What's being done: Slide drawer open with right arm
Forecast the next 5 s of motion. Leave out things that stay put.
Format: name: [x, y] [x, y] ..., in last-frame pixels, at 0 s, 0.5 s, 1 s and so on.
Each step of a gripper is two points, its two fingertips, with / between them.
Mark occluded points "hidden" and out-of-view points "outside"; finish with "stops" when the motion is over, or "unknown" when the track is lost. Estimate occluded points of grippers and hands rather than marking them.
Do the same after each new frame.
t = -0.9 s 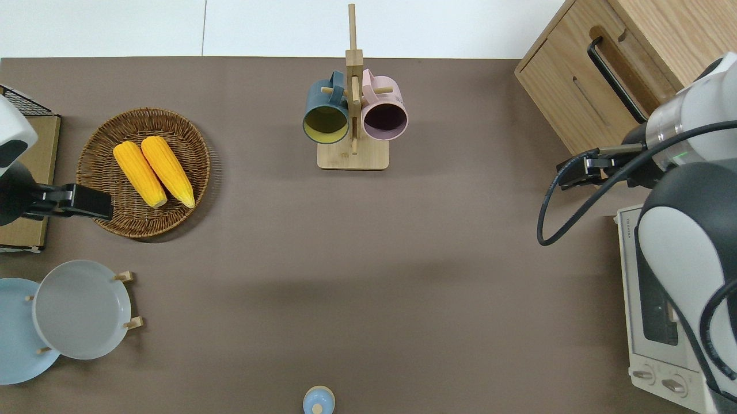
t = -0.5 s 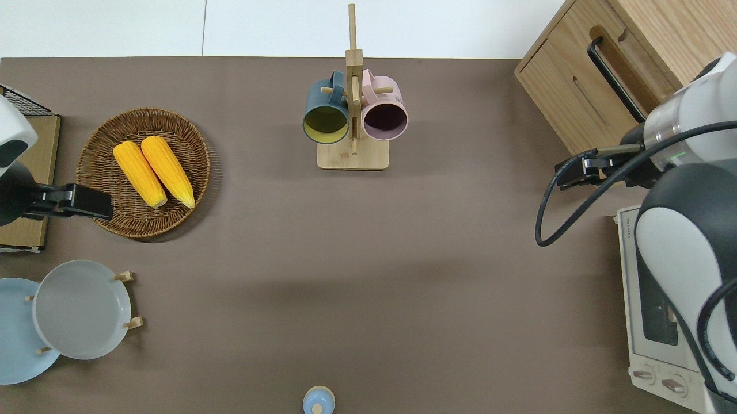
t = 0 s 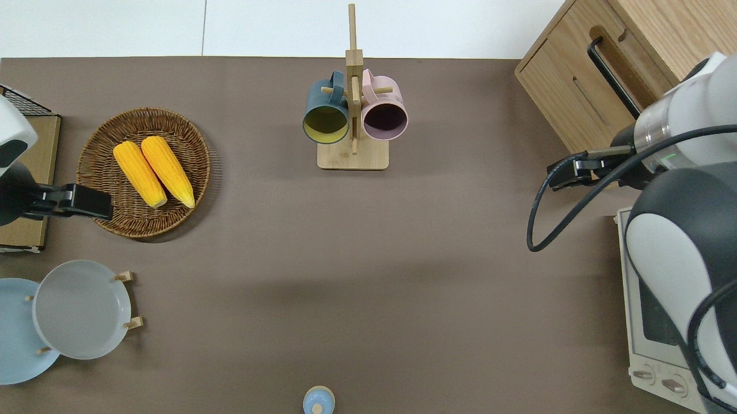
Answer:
wooden drawer with black handle: [701, 41] [701, 41] [701, 41] [701, 41] [701, 41] [701, 41] [701, 41] [701, 41] [698, 43] [689, 49] [668, 62]
right gripper: [637, 153]/[637, 174] [640, 149]/[641, 169] [639, 135]/[642, 152] [636, 96]/[642, 109] [620, 76]/[625, 87] [623, 75]/[626, 83] [636, 67]/[640, 75] [637, 69]/[640, 76] [627, 76]/[631, 83] [614, 85]/[617, 91] [593, 97]/[596, 104]

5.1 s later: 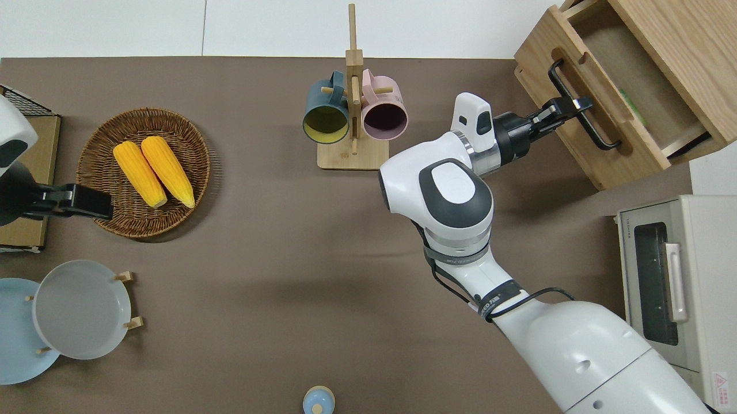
wooden drawer with black handle: [662, 66] [624, 89] [586, 112] [572, 121] stops
right gripper: [587, 100]/[591, 107] [548, 124]/[551, 130] [509, 147]/[512, 154] [491, 154]/[495, 162] [485, 154]/[489, 162] [459, 177]/[464, 186] [454, 193]/[458, 204] [492, 196]/[495, 211] [550, 173]/[553, 191] [570, 147]/[572, 167] [616, 130]/[617, 150]

